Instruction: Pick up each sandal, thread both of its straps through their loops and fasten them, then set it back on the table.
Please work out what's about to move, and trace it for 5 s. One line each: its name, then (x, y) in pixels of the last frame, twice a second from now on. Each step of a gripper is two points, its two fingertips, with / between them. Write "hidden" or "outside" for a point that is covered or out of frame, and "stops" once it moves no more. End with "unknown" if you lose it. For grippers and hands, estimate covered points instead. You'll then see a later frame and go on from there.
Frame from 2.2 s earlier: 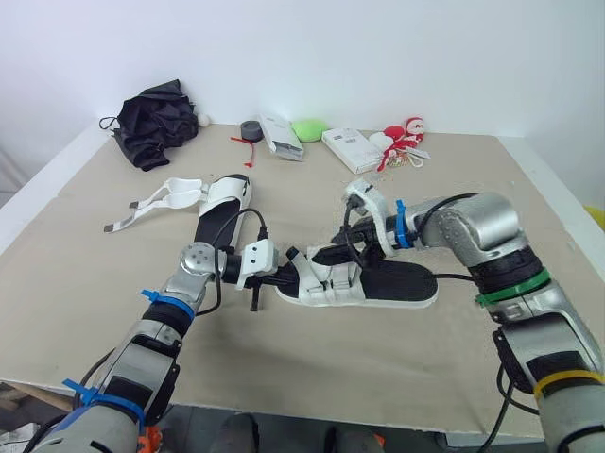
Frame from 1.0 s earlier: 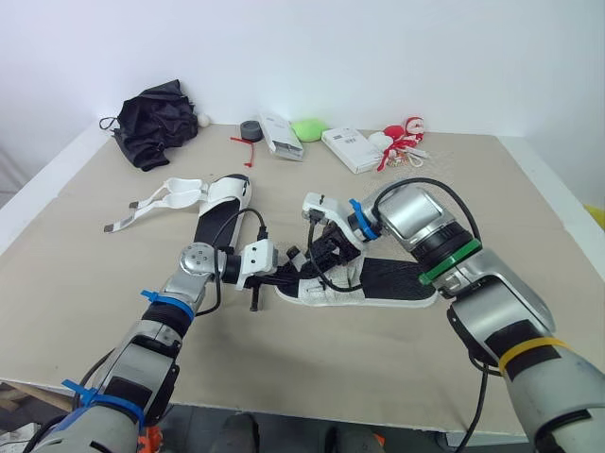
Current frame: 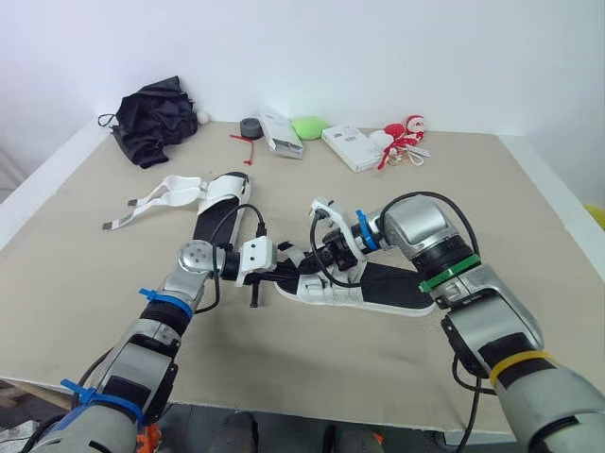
right gripper: (298, 271)/(297, 267) (298, 268)/(298, 264) (298, 265)/(299, 261) (299, 263)/(300, 260) (300, 261)/(300, 258) (308, 265)/(309, 261) (304, 277)/(305, 273) (294, 281)/(294, 277) (298, 259)/(299, 256) (306, 246)/(307, 243) (315, 248)/(316, 245)

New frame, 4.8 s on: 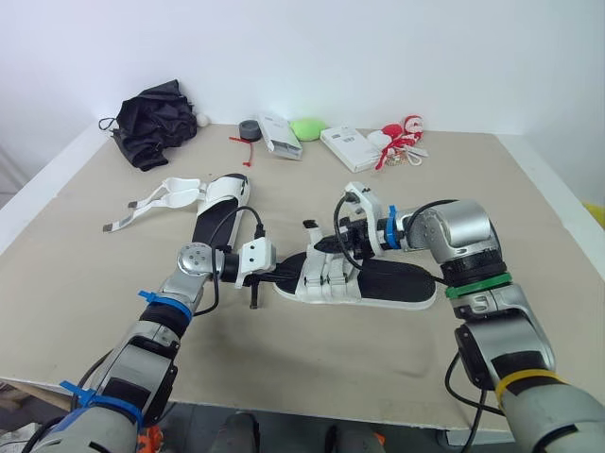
white and black sandal: (354, 277) (355, 279) (356, 279) (359, 278) (364, 274) (360, 273) (363, 259) (404, 243) (463, 228) (468, 221) (459, 216)
white and black sandal: (209, 212) (209, 212) (209, 212) (209, 210) (207, 202) (206, 198) (206, 198) (206, 198) (206, 198) (201, 198) (196, 198)
left gripper: (302, 279)/(302, 276) (304, 280)/(304, 277) (305, 280)/(305, 277) (306, 280)/(306, 276) (302, 276)/(302, 273) (271, 273)/(271, 270) (269, 270)/(268, 267) (291, 257)/(289, 254) (319, 238)/(318, 235) (289, 224)/(279, 222) (243, 212)/(223, 210)
right gripper: (314, 247)/(315, 244) (316, 248)/(318, 245) (320, 230)/(328, 224) (346, 209)/(371, 189) (387, 282)/(398, 253) (355, 296)/(370, 273) (343, 270)/(359, 255) (379, 240)/(394, 232) (435, 213)/(449, 211) (393, 231)/(408, 223) (327, 260)/(343, 244)

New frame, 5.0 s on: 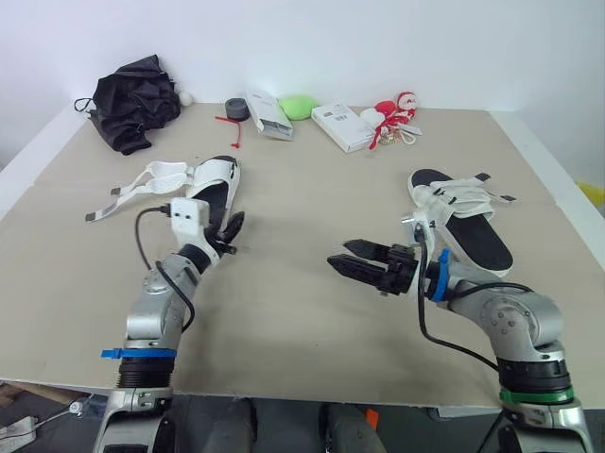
white and black sandal: (459, 216) (458, 216) (458, 216) (458, 216) (454, 213) (452, 213) (451, 213) (450, 213) (448, 216) (445, 219) (444, 221)
white and black sandal: (196, 198) (196, 198) (197, 198) (200, 197) (289, 248) (290, 262) (289, 264) (287, 266) (285, 268) stops
left gripper: (243, 212)/(223, 210) (235, 192)/(215, 189) (230, 179)/(212, 177) (231, 178)/(216, 176) (306, 270)/(301, 253) (299, 294)/(297, 274) (298, 296)/(296, 276) (296, 298)/(294, 278) (287, 299)/(285, 277) (273, 298)/(271, 272) (267, 260)/(260, 247)
right gripper: (327, 260)/(343, 244) (305, 255)/(326, 236) (292, 251)/(316, 230) (293, 250)/(317, 229) (338, 255)/(362, 231) (360, 280)/(364, 273) (347, 283)/(348, 278) (329, 278)/(329, 273) (321, 277)/(321, 272) stops

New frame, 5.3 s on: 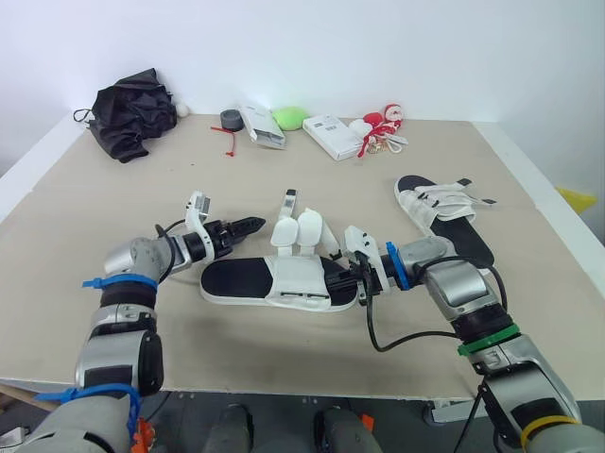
white and black sandal: (283, 271) (283, 271) (283, 271) (283, 272) (284, 273) (282, 277) (281, 288) (280, 287) (280, 287) (280, 287) (275, 284)
left gripper: (266, 221)/(255, 225) (288, 208)/(277, 227) (291, 213)/(284, 223) (294, 209)/(291, 215) (305, 205)/(303, 209) (302, 268)/(301, 267) (282, 352)/(286, 339) (280, 377)/(283, 342) (312, 352)/(301, 336) (329, 331)/(321, 328) (310, 315)/(307, 313)

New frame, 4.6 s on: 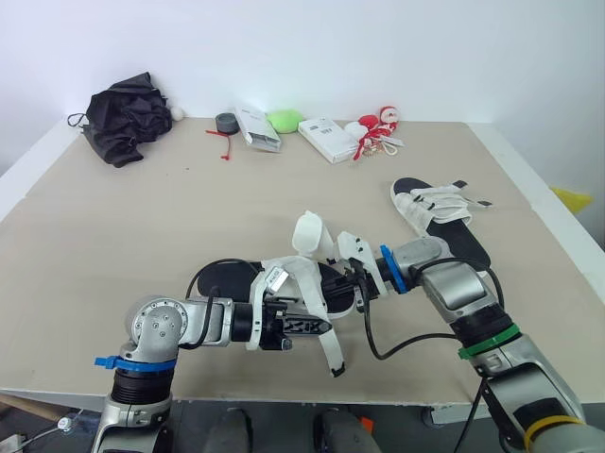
white and black sandal: (441, 222) (434, 221) (431, 220) stops
white and black sandal: (280, 287) (273, 284) (268, 281) (266, 279) (266, 279) (266, 279) stops
left gripper: (332, 327)/(325, 327) (298, 308)/(296, 305) (268, 274)/(266, 271) (274, 257)/(272, 255) (271, 258)/(269, 256) (269, 258)/(267, 256) (270, 264)/(268, 261) (276, 278)/(274, 275) (280, 295)/(278, 292) (280, 304)/(279, 301) (275, 300)/(274, 292)

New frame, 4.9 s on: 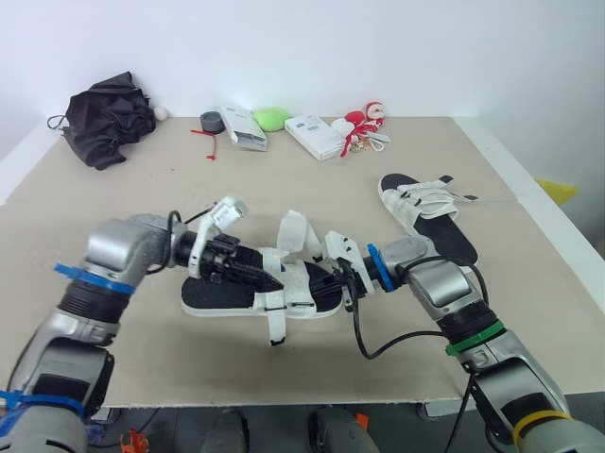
white and black sandal: (265, 284) (265, 284) (265, 284) (265, 285) (265, 289) (266, 285) (267, 281) (268, 277) (268, 274) stops
left gripper: (284, 288)/(282, 285) (238, 347)/(245, 321) (289, 353)/(282, 322) (288, 349)/(286, 346) (266, 395)/(264, 392) (280, 359)/(278, 356) (294, 323)/(291, 321) (308, 287)/(305, 285) (304, 263)/(301, 268) (300, 240)/(297, 252) (296, 216)/(292, 235)

